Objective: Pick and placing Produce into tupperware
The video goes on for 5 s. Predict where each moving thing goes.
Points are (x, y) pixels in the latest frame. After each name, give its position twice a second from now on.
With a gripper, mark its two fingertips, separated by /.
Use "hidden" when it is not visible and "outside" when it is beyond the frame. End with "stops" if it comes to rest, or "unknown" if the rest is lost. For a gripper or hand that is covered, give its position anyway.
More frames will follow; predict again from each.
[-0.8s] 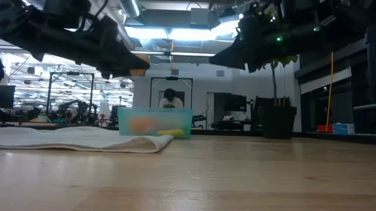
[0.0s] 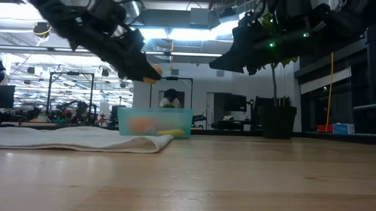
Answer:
tan potato: (152, 74) (153, 86) (154, 86) (156, 104) (159, 115) (160, 123) stops
robot's left gripper: (155, 80)/(159, 78) (154, 92)/(157, 91) (155, 92)/(158, 91) (157, 109)/(159, 109) (158, 113)/(162, 113) (160, 110)/(164, 109) (149, 70)/(149, 65) (111, 33)/(105, 24) (103, 50)/(95, 42) (102, 53)/(92, 45) (102, 53)/(92, 45)
robot's right gripper: (209, 66)/(209, 66) (209, 67)/(209, 67) (209, 68)/(210, 68) (209, 69)/(210, 69) (210, 73)/(211, 73) (210, 72)/(211, 72) (220, 55)/(221, 55) (257, 25)/(256, 25) (277, 43)/(276, 44) (284, 46)/(283, 47) (284, 52)/(283, 53)

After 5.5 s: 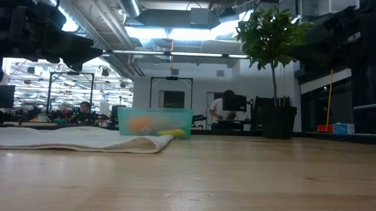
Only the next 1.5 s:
robot's right gripper: (288, 51)/(288, 52) (296, 55)/(295, 55) stops

